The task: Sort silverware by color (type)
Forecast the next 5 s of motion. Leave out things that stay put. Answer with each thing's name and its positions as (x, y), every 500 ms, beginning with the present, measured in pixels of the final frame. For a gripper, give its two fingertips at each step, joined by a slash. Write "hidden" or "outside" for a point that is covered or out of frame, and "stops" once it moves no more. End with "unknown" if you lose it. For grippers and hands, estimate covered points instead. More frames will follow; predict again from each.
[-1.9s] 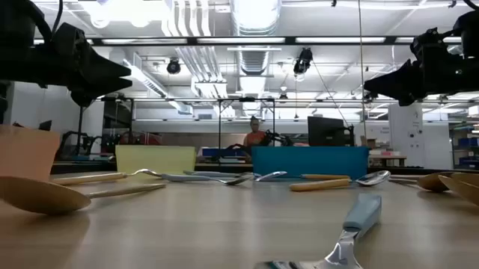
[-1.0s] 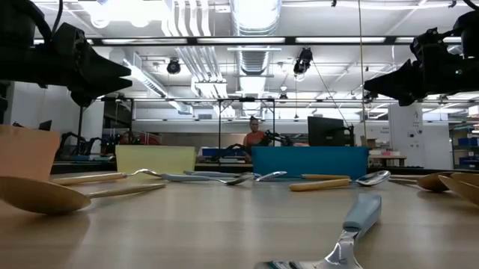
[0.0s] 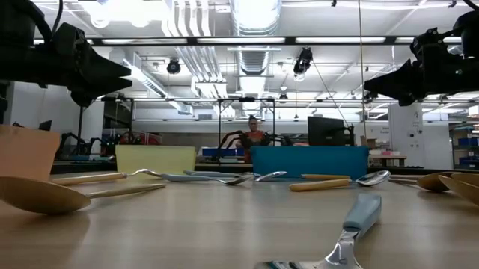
robot's left gripper: (131, 84)/(131, 75) (131, 84)/(131, 75) (131, 84)/(131, 75) (131, 86)/(131, 73) (133, 78)/(129, 60) (140, 64)/(133, 43) (167, 70)/(165, 50) (209, 50)/(209, 35) (215, 50)/(217, 44) (215, 55)/(218, 51) (208, 58)/(212, 56)
robot's right gripper: (364, 99)/(364, 101) (364, 99)/(364, 101) (364, 99)/(364, 101) (364, 99)/(364, 101) (364, 101)/(365, 106) (365, 103)/(367, 107) (365, 103)/(367, 107) (362, 95)/(363, 101) (363, 71)/(363, 78) (347, 66)/(347, 72) (337, 77)/(337, 82)

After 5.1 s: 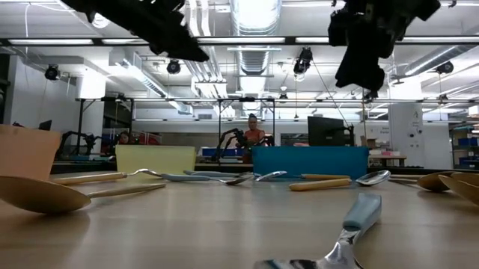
metal spoon with wooden handle: (341, 182) (341, 182) (341, 182) (341, 182) (341, 182) (341, 182) (341, 182) (341, 182) (348, 182) (324, 159) (307, 145)
robot's left gripper: (201, 62)/(205, 61) (180, 58)/(184, 56) (162, 41)/(166, 37) stops
robot's right gripper: (338, 80)/(339, 85) (331, 93)/(330, 97) (325, 126)/(321, 128) (328, 159)/(325, 159) (330, 172)/(325, 173) (336, 173)/(322, 173) (336, 178)/(324, 174) (346, 197)/(334, 192) (340, 196)/(338, 195) (321, 167)/(319, 167) (287, 119)/(286, 119)

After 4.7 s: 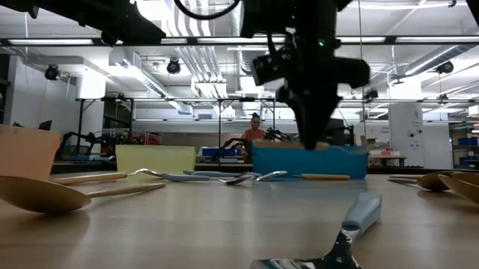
metal spoon with wooden handle: (311, 147) (303, 143) (295, 140) (287, 136) (287, 144) (285, 146) hidden hidden hidden hidden hidden
robot's right gripper: (309, 146)/(307, 146) (274, 108)/(273, 109) (281, 116)/(281, 116) (288, 135)/(288, 135) (293, 149)/(293, 149) (289, 150)/(289, 150) (294, 164)/(294, 163) (294, 164)/(294, 164) (293, 164)/(293, 163) (293, 164)/(292, 163) (299, 171)/(299, 170)

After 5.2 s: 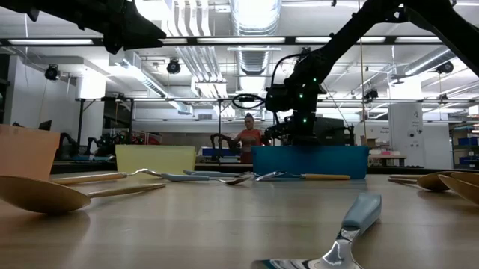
robot's left gripper: (162, 45)/(165, 38) (162, 45)/(165, 38) (161, 49)/(165, 41) (169, 62)/(171, 48) (184, 75)/(186, 58) (198, 95)/(200, 84) (205, 121)/(203, 118) (205, 118)/(203, 115) (205, 119)/(204, 115) (213, 119)/(213, 118) (222, 139)/(226, 137)
robot's right gripper: (298, 171)/(298, 170) (298, 171)/(298, 169) (291, 148)/(291, 147) (271, 107)/(271, 107) (269, 63)/(269, 64) (286, 31)/(285, 32) (295, 32)/(293, 35) (292, 36)/(290, 37) (298, 25)/(297, 25) (302, 29)/(301, 28) (311, 52)/(309, 51)

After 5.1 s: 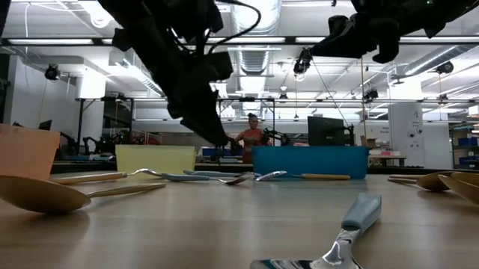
metal spoon with gray-blue handle: (203, 179) (203, 179) (203, 179) (203, 179) (203, 179) (202, 179) (201, 174) (196, 134) (135, 69) (66, 42) hidden
robot's left gripper: (218, 146)/(222, 145) (203, 155)/(204, 157) (209, 151)/(211, 154) (213, 150)/(214, 153) (207, 172)/(207, 177) (202, 180)/(201, 185) (206, 182)/(206, 182) (221, 129)/(221, 129) (146, 74)/(146, 74) (25, 62)/(26, 62) outside

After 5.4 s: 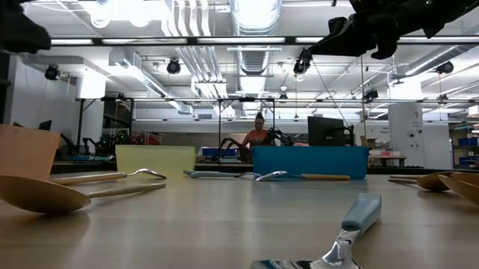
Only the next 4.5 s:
robot's left gripper: outside outside outside outside outside outside outside outside outside/(9, 90) (92, 86)/(101, 84)

